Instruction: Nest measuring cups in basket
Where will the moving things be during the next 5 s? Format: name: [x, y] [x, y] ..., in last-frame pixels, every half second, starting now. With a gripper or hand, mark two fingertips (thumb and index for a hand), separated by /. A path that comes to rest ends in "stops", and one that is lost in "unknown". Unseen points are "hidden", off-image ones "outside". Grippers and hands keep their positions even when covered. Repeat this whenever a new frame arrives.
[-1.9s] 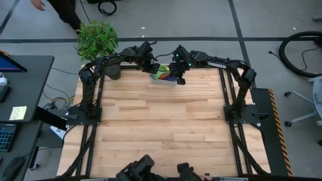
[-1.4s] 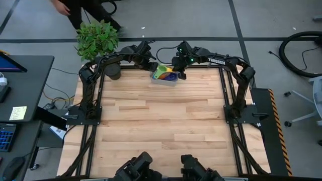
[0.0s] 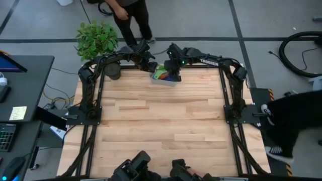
hand on the right: [187, 172]/[187, 168] [188, 169]/[189, 165] [189, 165]/[189, 161] [185, 162]/[186, 157] stops

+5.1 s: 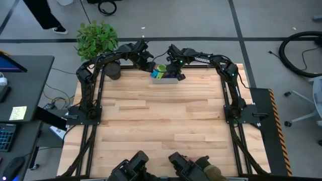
green measuring cup: [161, 70] [162, 70] [162, 70] [161, 71] [161, 71] [163, 71] [166, 69] [168, 71] [165, 71] stops
robot's left gripper: [151, 72]/[153, 72] [151, 72]/[153, 72] [151, 72]/[153, 72] [147, 63]/[150, 64] [146, 61]/[149, 62] [147, 62]/[150, 64] stops

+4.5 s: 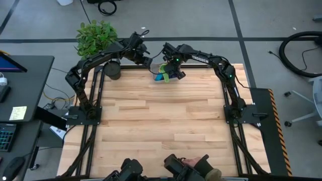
gray plastic basket: [165, 72] [164, 72] [164, 72] [165, 72] [167, 72] [170, 74] [172, 76] [172, 76] stops
dark blue measuring cup: hidden hidden [171, 75] [171, 75] [173, 75] hidden [177, 77] [177, 77] [178, 76] stops
yellow measuring cup: hidden hidden [166, 68] [166, 68] [168, 67] [171, 68] [171, 70] stops
light blue measuring cup: [161, 74] [161, 74] [161, 74] [162, 74] [163, 73] [167, 73] [167, 76] [167, 77] stops
orange measuring cup: [163, 72] hidden hidden hidden hidden [166, 72] [170, 76] stops
hand on the right: [182, 163]/[181, 159] [185, 163]/[184, 158] [188, 162]/[187, 157] [190, 161]/[189, 156] outside outside outside outside outside outside outside
robot's left gripper: [147, 63]/[150, 65] [147, 63]/[150, 65] [146, 63]/[149, 65] [144, 59]/[147, 61] [144, 57]/[147, 59] stops
robot's right gripper: [171, 73]/[170, 73] [171, 70]/[171, 70] [173, 70]/[172, 67] [173, 71]/[173, 68] [175, 73]/[175, 70] [178, 77]/[178, 74] [178, 77]/[177, 75] [179, 76]/[179, 76] [178, 73]/[178, 72] [183, 71]/[183, 71] [183, 67]/[183, 67]

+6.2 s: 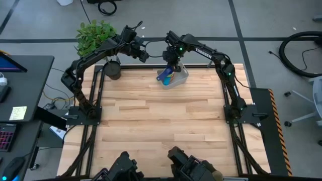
robot's left gripper: [147, 55]/[149, 57] [147, 55]/[149, 57] [147, 54]/[150, 56] [147, 54]/[150, 56] [145, 53]/[148, 55] [151, 64]/[153, 66] [158, 70]/[160, 72] [158, 69]/[160, 72] [159, 73]/[161, 76] [159, 76]/[161, 79] [159, 78]/[161, 81]
robot's right gripper: [168, 67]/[168, 67] [167, 67]/[167, 67] [168, 69]/[168, 69] [168, 69]/[168, 68] [166, 68]/[166, 67] [172, 69]/[172, 68] [177, 68]/[177, 68] [179, 68]/[179, 67] [178, 68]/[178, 67] [179, 75]/[179, 74] [178, 81]/[178, 81]

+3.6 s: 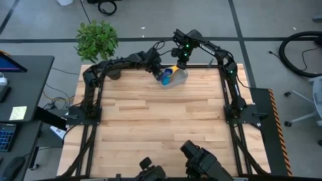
dark blue measuring cup: [166, 74] [167, 75] [168, 77] [169, 78] [170, 78] stops
light blue measuring cup: [167, 77] [168, 79] [169, 80] [171, 82] [173, 82] [173, 82] [173, 82] [172, 82] [172, 81] [171, 80] hidden
robot's left gripper: [157, 70]/[160, 72] [159, 74]/[162, 77] [159, 77]/[161, 80] [159, 78]/[161, 81] [162, 78]/[163, 82] [164, 74]/[165, 77] [164, 77]/[166, 80] [165, 78]/[166, 81] [167, 77]/[169, 80] [166, 78]/[168, 81] [162, 69]/[164, 73]
robot's right gripper: [179, 68]/[179, 67] [178, 68]/[178, 68] [180, 77]/[180, 77] [178, 82]/[178, 82] [173, 84]/[173, 83] [177, 82]/[177, 82] [180, 84]/[180, 84] [175, 88]/[175, 88] [172, 86]/[172, 86] [176, 86]/[176, 86] [178, 77]/[178, 77]

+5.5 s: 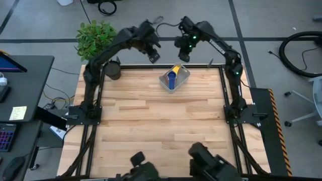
dark blue measuring cup: [172, 78] [172, 78] [172, 78] [172, 78] [172, 78] [169, 75] [167, 71] stops
robot's left gripper: [155, 53]/[158, 56] [137, 40]/[139, 44] [112, 44]/[114, 49] [109, 45]/[111, 50] [109, 45]/[112, 49] [109, 44]/[112, 48] [110, 43]/[113, 48] [110, 44]/[113, 49] [102, 54]/[103, 60] [59, 69]/[60, 76] [27, 88]/[28, 95]
robot's right gripper: [178, 58]/[178, 58] [190, 44]/[191, 44] [203, 52]/[203, 51] [191, 90]/[191, 90] [179, 95]/[179, 95] [166, 89]/[166, 88] [164, 79]/[164, 79] [165, 69]/[165, 69] [207, 56]/[207, 55] [242, 62]/[242, 61] [254, 69]/[254, 69]

